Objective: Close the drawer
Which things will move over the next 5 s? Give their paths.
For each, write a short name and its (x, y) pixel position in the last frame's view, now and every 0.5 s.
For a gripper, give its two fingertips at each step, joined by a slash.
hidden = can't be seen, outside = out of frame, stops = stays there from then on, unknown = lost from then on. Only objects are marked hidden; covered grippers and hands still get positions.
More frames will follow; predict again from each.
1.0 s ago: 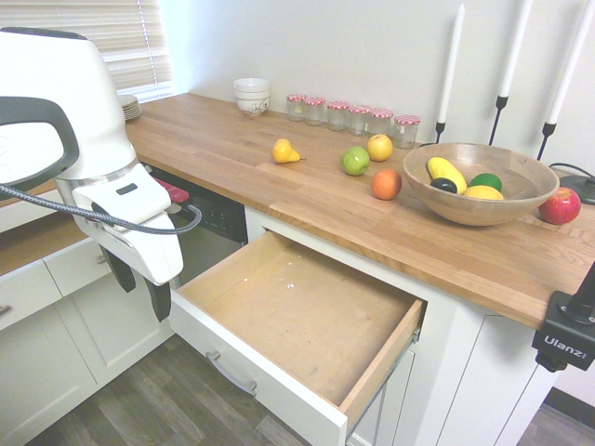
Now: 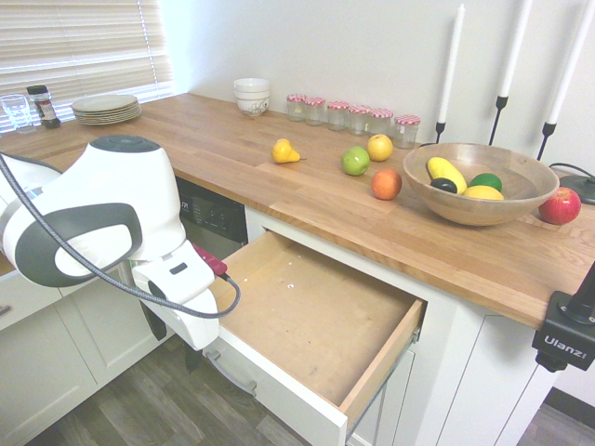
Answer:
white wooden drawer with metal handle: (294, 329) (294, 328) (295, 328) (297, 326) (297, 326) (297, 326) (299, 323) (307, 317) (318, 308) (329, 299) (338, 291)
gripper: (196, 372)/(167, 345) (216, 399)/(188, 372) (244, 403)/(216, 378) (246, 399)/(217, 375) (238, 393)/(220, 377) (232, 388)/(224, 381) (229, 383)/(228, 383) (244, 366)/(244, 366) (271, 338)/(271, 338) (288, 318)/(288, 318) (306, 304)/(306, 304)

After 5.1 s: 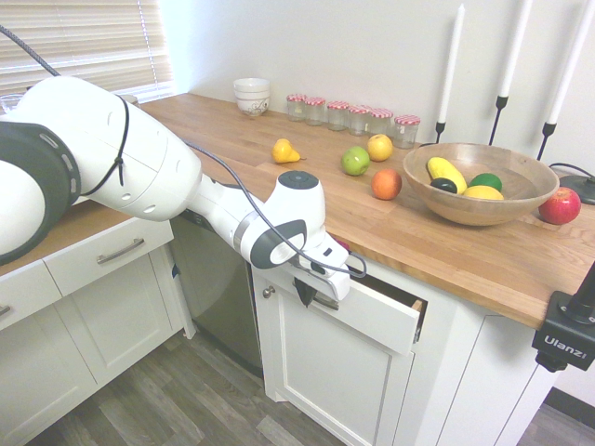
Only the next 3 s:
gripper: (307, 301)/(307, 301) (310, 296)/(310, 296) (307, 297)/(307, 297) (279, 293)/(279, 293) (232, 311)/(232, 311) (212, 325)/(212, 325) (213, 327)/(213, 327)

